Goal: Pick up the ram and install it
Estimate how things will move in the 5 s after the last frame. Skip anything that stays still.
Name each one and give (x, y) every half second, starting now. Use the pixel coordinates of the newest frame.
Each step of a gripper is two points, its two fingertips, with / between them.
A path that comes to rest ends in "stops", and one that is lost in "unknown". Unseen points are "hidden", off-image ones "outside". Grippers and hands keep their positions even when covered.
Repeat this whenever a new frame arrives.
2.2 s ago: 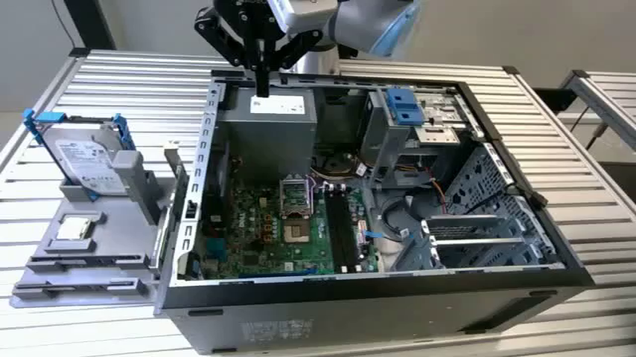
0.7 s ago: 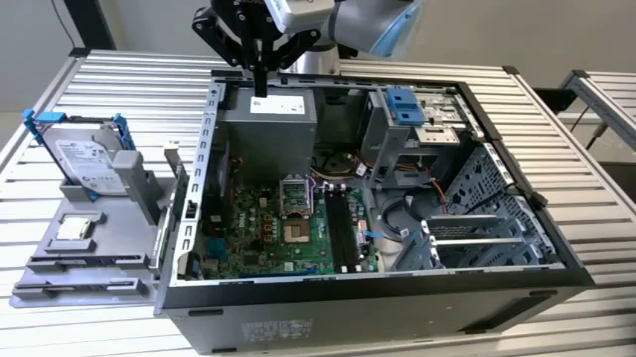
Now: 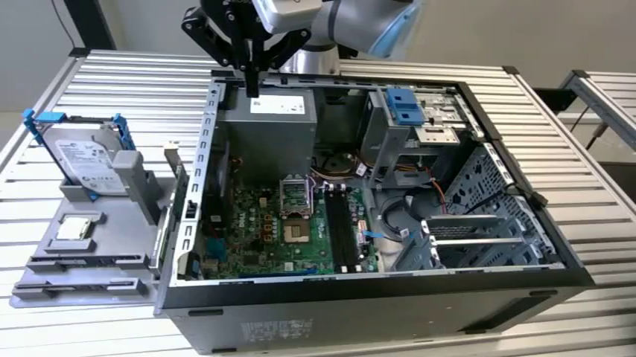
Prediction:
black robot gripper: (249, 97)/(255, 97) (239, 98)/(245, 98) (228, 98)/(234, 98) (217, 99)/(224, 99) (207, 99)/(213, 99) (196, 100)/(202, 100) (185, 100)/(192, 100) (173, 101)/(180, 101) (162, 102)/(168, 102) (149, 102)/(155, 102) (136, 103)/(142, 103)

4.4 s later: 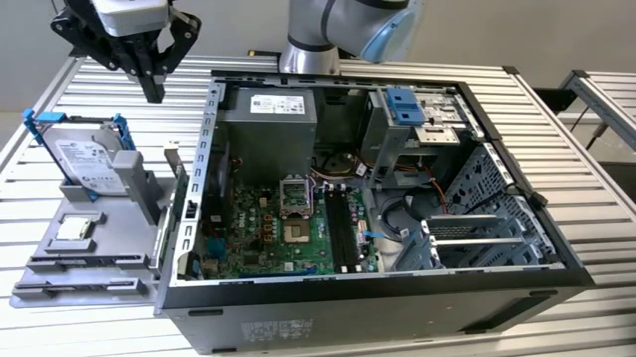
black robot gripper: (152, 102)/(158, 102) (138, 103)/(145, 103) (125, 103)/(132, 103) (112, 104)/(119, 104) (98, 104)/(105, 104) (84, 104)/(91, 104) (70, 104)/(77, 104) (56, 105)/(63, 105) (42, 105)/(49, 105) (28, 105)/(35, 105) (26, 107)/(32, 107)

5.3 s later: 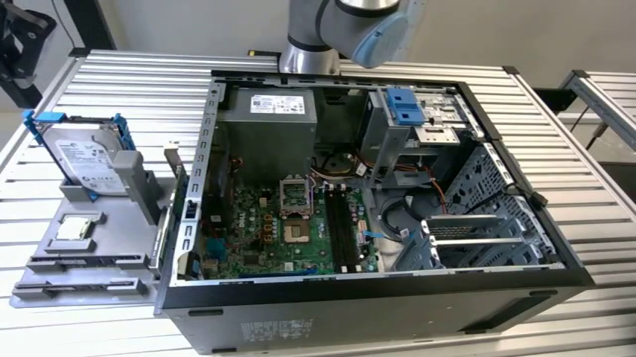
black robot gripper: (24, 108)/(31, 108) (16, 120)/(23, 120) (9, 130)/(16, 130) (2, 148)/(5, 148) outside outside outside outside outside outside outside

